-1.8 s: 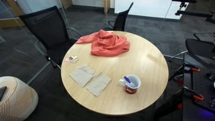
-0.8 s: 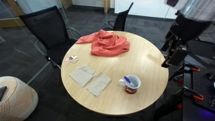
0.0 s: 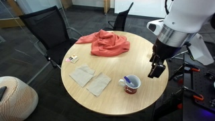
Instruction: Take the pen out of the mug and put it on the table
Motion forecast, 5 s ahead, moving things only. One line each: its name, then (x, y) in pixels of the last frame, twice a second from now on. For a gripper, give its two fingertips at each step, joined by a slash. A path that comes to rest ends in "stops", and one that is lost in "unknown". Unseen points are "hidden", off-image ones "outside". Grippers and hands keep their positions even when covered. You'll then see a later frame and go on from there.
gripper: (151, 62)/(150, 76) (149, 64)/(149, 78) (145, 69)/(143, 82) (140, 72)/(136, 84) (136, 77)/(133, 85) (134, 79)/(132, 85) (134, 78)/(132, 83) (132, 78)/(130, 82) (130, 78)/(128, 83) (129, 79)/(127, 83) (128, 81)/(127, 83)

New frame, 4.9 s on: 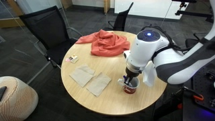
white pen with blue cap: (128, 82) (129, 82) (131, 79) (133, 73) (136, 58) (138, 43) (133, 42) (130, 54) (129, 64) (128, 67) (128, 67)
gripper: (128, 81)/(127, 83) (128, 81)/(127, 83) (129, 77)/(128, 80) (132, 71)/(131, 74) (134, 56)/(133, 58) (137, 36)/(136, 38) (132, 40)/(131, 41) (128, 53)/(128, 55) (128, 62)/(127, 63) (127, 63)/(126, 66) (127, 60)/(124, 67)

